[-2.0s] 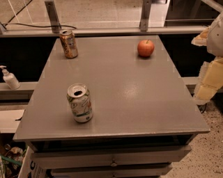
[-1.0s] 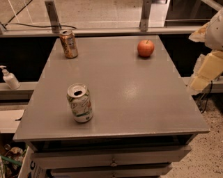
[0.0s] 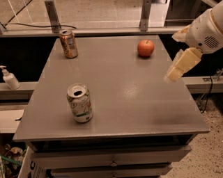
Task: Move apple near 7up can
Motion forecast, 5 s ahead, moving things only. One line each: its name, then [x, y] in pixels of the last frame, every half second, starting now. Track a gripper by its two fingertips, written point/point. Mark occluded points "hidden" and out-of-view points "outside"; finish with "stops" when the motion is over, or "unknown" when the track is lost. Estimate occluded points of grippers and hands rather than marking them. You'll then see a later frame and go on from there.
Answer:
gripper with yellow fingers: [167, 80]/[173, 37] [165, 78]/[173, 36] [158, 70]/[170, 33] [151, 64]/[168, 32] [145, 59]/[161, 32] [139, 54]/[155, 33] [136, 51]/[150, 33] [136, 55]/[149, 36] [137, 55]/[147, 39] [138, 53]/[145, 41] [140, 52]/[146, 42]

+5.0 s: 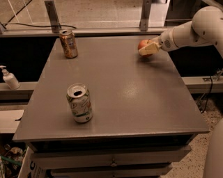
red apple: [146, 48] [147, 51] [144, 56] [144, 58] [140, 63] [133, 70] [122, 77] [113, 87] [107, 95] [102, 103] [101, 106]
gripper with yellow fingers: [140, 52]/[146, 42] [141, 57]/[146, 45] [139, 63]/[144, 49] [139, 64]/[143, 50] [136, 70]/[140, 55] [129, 77]/[132, 61] [118, 86]/[120, 67] [109, 96]/[111, 76] [105, 105]/[106, 83] [100, 114]/[100, 91] [99, 118]/[99, 94]

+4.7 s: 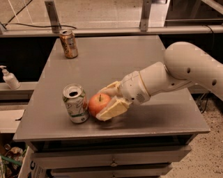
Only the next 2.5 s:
gripper with yellow fingers: [99, 118]/[99, 94] [99, 118]/[99, 94] [100, 119]/[100, 95] [104, 118]/[103, 92] [113, 116]/[113, 84] [123, 114]/[122, 75]

